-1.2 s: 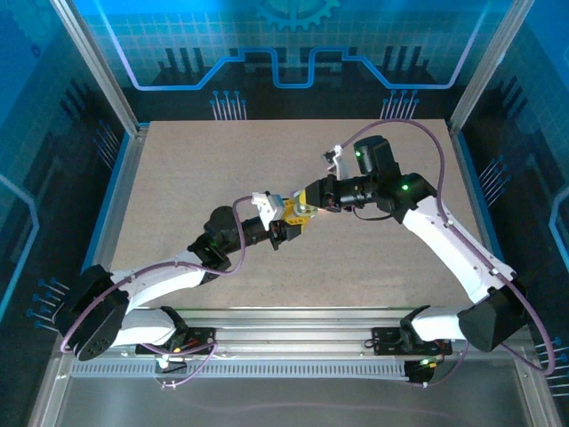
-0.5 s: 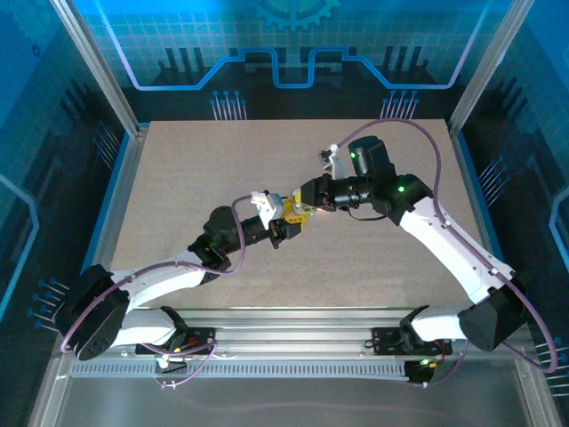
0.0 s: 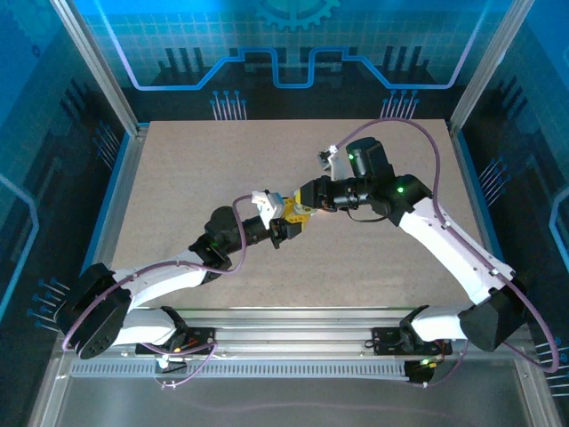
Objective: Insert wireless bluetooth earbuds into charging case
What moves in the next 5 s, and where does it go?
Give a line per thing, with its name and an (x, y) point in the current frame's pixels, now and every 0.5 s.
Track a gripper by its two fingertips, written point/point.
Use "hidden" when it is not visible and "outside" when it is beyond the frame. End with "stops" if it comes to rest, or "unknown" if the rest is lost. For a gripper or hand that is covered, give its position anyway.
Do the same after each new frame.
mint green charging case: (305, 202) (305, 202) (304, 200) (305, 201) (307, 205) (307, 207) (308, 210) (308, 211) (307, 210) (306, 210) (307, 215)
robot's right gripper: (298, 194)/(303, 196) (299, 194)/(306, 196) (302, 192)/(310, 194) (328, 183)/(338, 184) (336, 177)/(347, 184) (323, 172)/(334, 181) (309, 184)/(321, 191) (310, 195)/(320, 202) (305, 202)/(310, 207) (306, 202)/(309, 206) (311, 202)/(314, 205)

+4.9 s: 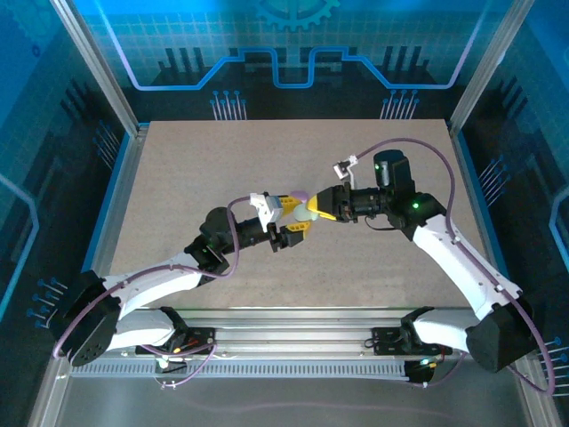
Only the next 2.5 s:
mint green charging case: (306, 213) (310, 223) (311, 230) (303, 226) stops
robot's left gripper: (300, 201)/(310, 219) (292, 201)/(305, 221) (272, 191)/(292, 211) (267, 191)/(289, 211) (210, 180)/(244, 187) (177, 200)/(210, 199)
robot's right gripper: (310, 202)/(313, 205) (327, 204)/(330, 208) (314, 223)/(318, 227) (309, 216)/(319, 224) (362, 183)/(389, 188) (373, 205)/(399, 203)

